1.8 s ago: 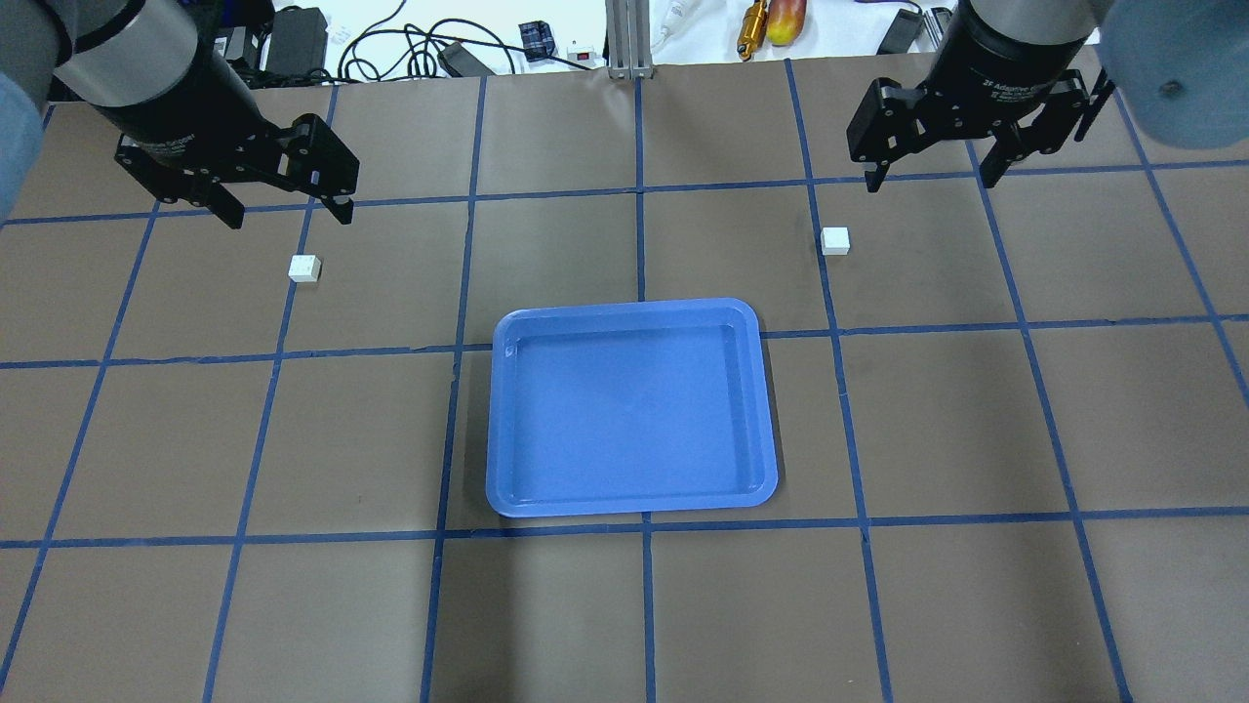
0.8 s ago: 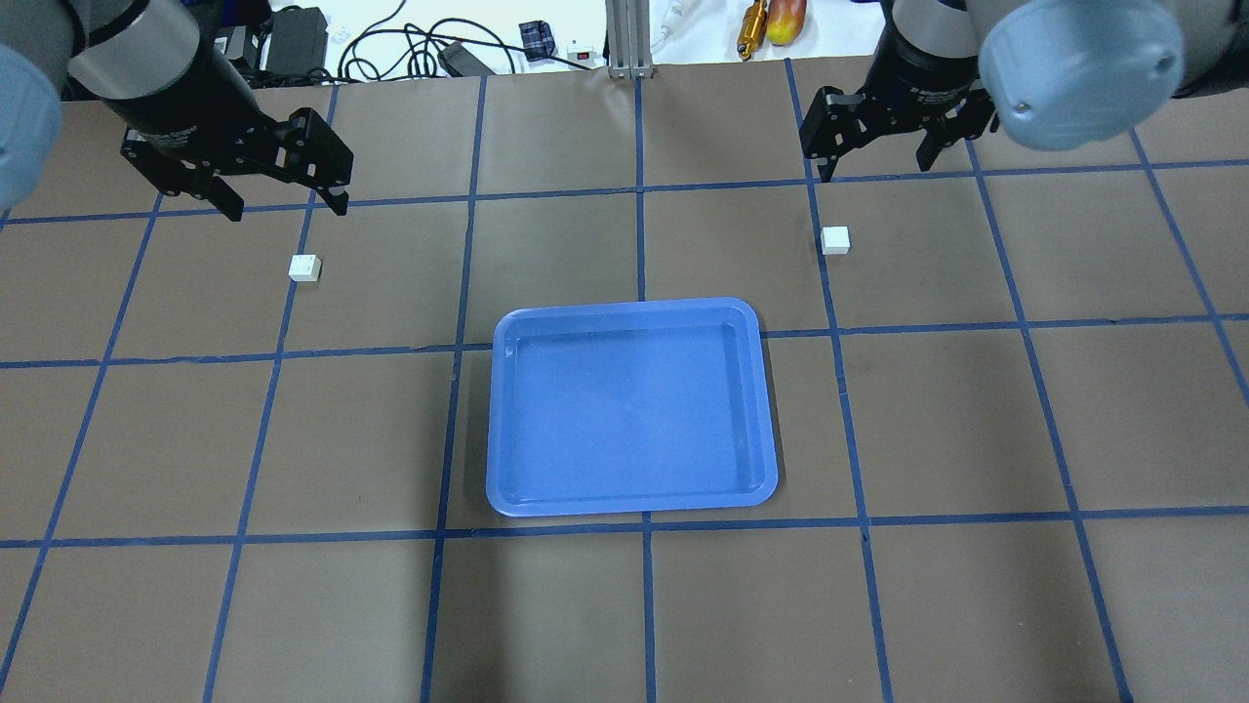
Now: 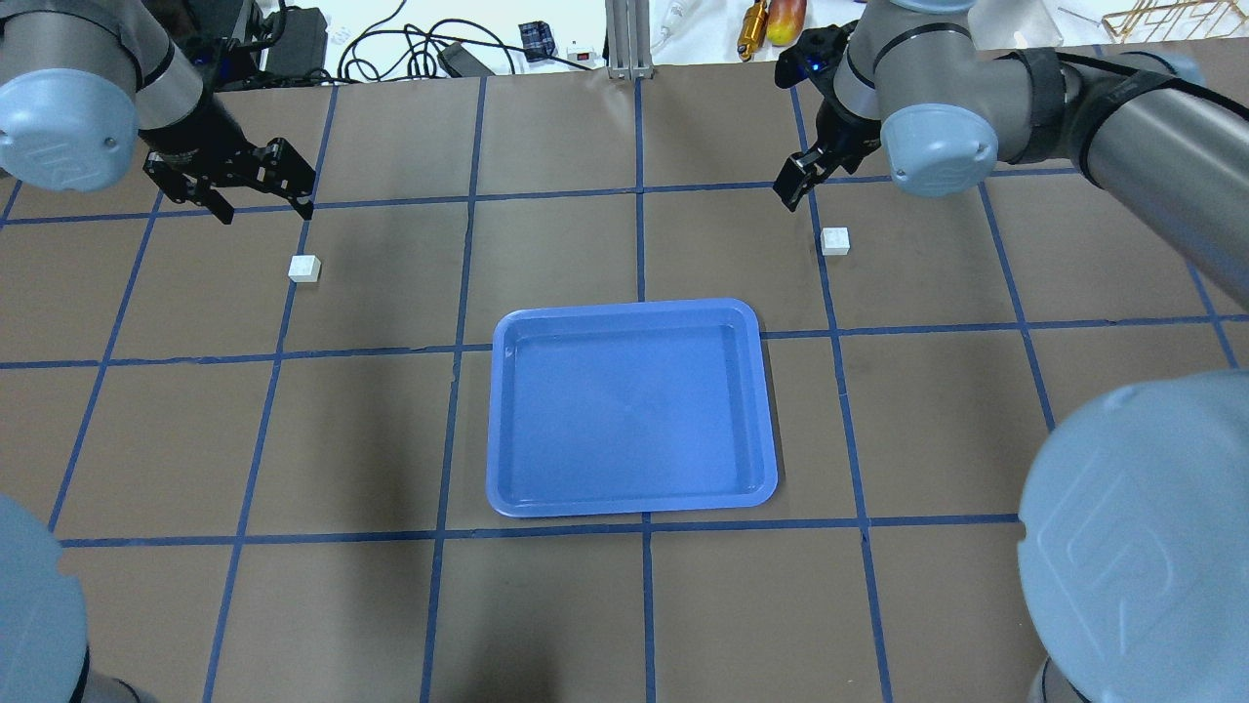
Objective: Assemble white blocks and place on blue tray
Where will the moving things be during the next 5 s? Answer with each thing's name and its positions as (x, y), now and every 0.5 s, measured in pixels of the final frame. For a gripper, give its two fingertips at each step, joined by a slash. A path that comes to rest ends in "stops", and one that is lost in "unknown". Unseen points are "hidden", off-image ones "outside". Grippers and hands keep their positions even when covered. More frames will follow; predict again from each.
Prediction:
small white block: (304, 269) (304, 269) (304, 269) (304, 269) (306, 269) (316, 264) (326, 260) (409, 286) (486, 331) (556, 359) (599, 380)
small white block: (835, 240) (835, 240) (835, 240) (835, 240) (835, 240) (835, 240) (835, 240) (835, 247) (834, 249) (788, 330) (736, 395)
robot's left gripper: (236, 222)/(308, 218) (247, 240)/(312, 243) (271, 256)/(331, 260) (277, 267)/(333, 271) (281, 277)/(318, 277) (289, 277)/(312, 277) (319, 270)/(343, 268) (418, 307)/(444, 303) (503, 355)/(530, 350) (562, 382)/(589, 375) (595, 392)/(620, 384)
robot's right gripper: (791, 205)/(840, 168) (819, 217)/(840, 168) (852, 242)/(851, 186) (849, 265)/(842, 211) (839, 279)/(833, 226) (840, 277)/(834, 226) (839, 266)/(836, 230) (838, 255)/(837, 234) (833, 273)/(831, 250) (786, 366)/(784, 340) (736, 417)/(734, 389)

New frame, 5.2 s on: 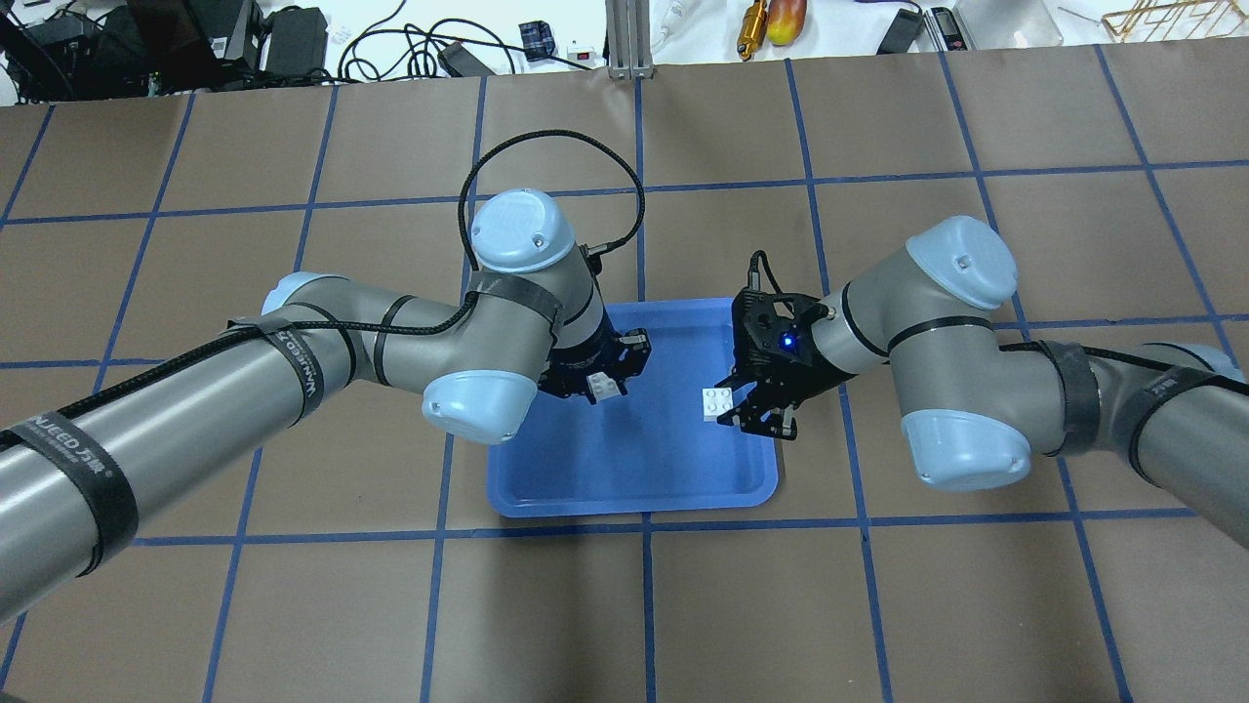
small white block: (718, 402) (699, 406) (686, 405) (674, 403) (660, 403) (640, 406) stops
robot's left gripper: (597, 397)/(622, 389) (599, 417)/(625, 410) (595, 422)/(632, 412) (555, 396)/(623, 378) (550, 381)/(572, 377) (568, 388)/(571, 387) (574, 395)/(577, 394) (574, 395)/(577, 395) (573, 395)/(578, 394) (574, 400)/(580, 398) (589, 409)/(594, 407)
robot's right gripper: (721, 417)/(719, 390) (701, 419)/(699, 392) (694, 420)/(692, 394) (688, 418)/(686, 392) (656, 413)/(655, 388) (642, 417)/(641, 392) (638, 422)/(637, 396) (638, 429)/(637, 380) (651, 397)/(659, 329) (681, 382)/(699, 307) (746, 353)/(787, 274)

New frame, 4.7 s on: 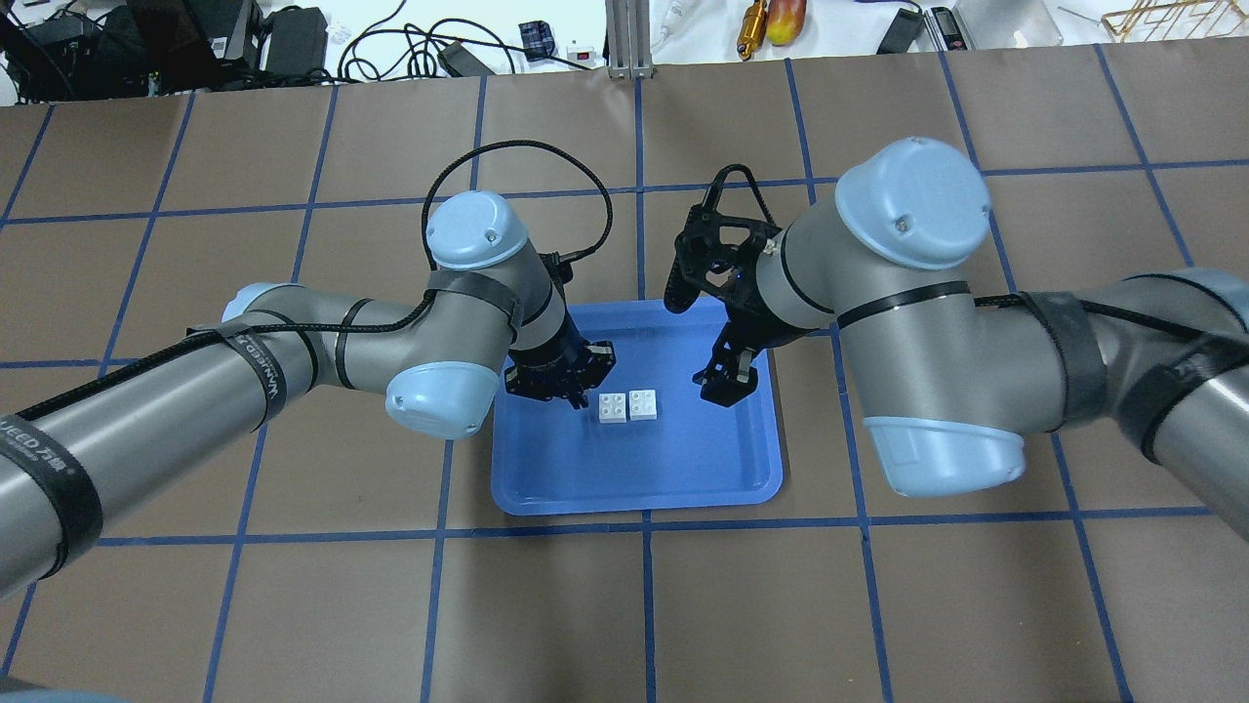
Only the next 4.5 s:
robot's left gripper: (579, 403)/(584, 401) (590, 410)/(596, 409) (593, 412)/(598, 410) (596, 411)/(601, 409) (596, 410)/(602, 408) (588, 383)/(599, 380) (523, 332)/(550, 329) (387, 255)/(457, 253) (255, 212)/(351, 213) (245, 191)/(343, 188)
robot's right gripper: (698, 377)/(720, 300) (759, 340)/(810, 262) (821, 275)/(904, 212) (866, 242)/(961, 183) (920, 200)/(1033, 178) (896, 202)/(1010, 207) (905, 226)/(1021, 230) (876, 196)/(987, 205) (875, 172)/(985, 181) (874, 174)/(984, 183)

